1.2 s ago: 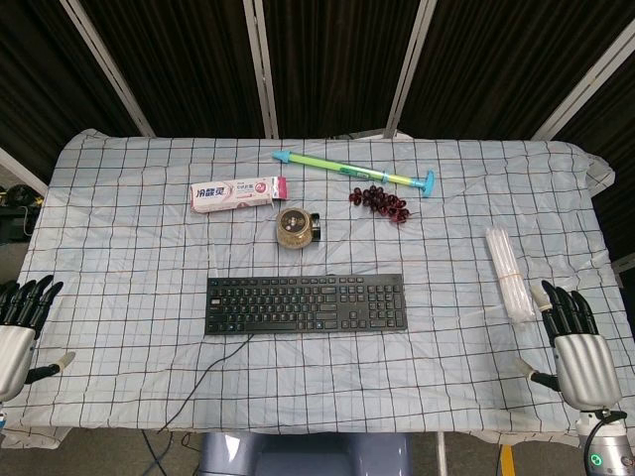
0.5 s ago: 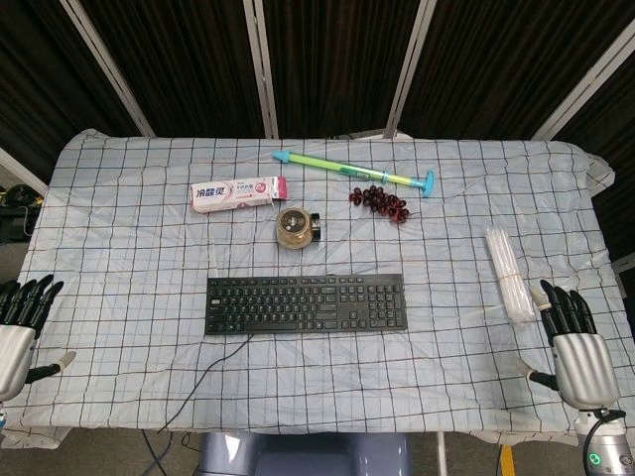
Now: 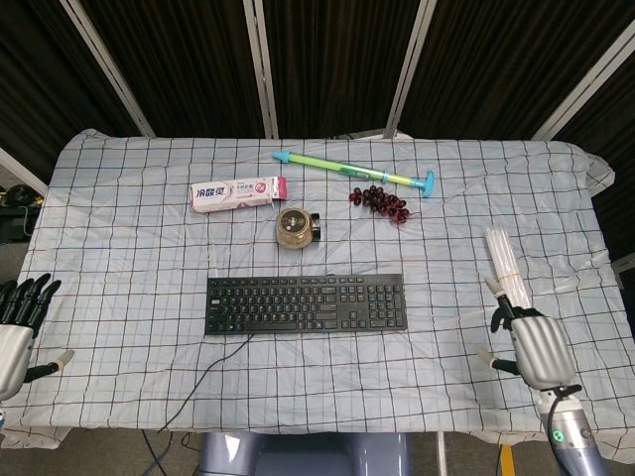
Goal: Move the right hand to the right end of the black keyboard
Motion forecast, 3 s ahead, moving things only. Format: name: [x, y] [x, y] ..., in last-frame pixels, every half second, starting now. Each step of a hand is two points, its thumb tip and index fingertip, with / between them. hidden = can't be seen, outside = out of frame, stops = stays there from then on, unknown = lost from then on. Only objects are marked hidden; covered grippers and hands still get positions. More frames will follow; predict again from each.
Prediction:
right robot hand: [477, 348]/[488, 280] [439, 325]/[436, 282] [395, 318]/[392, 283] [383, 317]/[380, 286] [380, 318]/[379, 288] stops

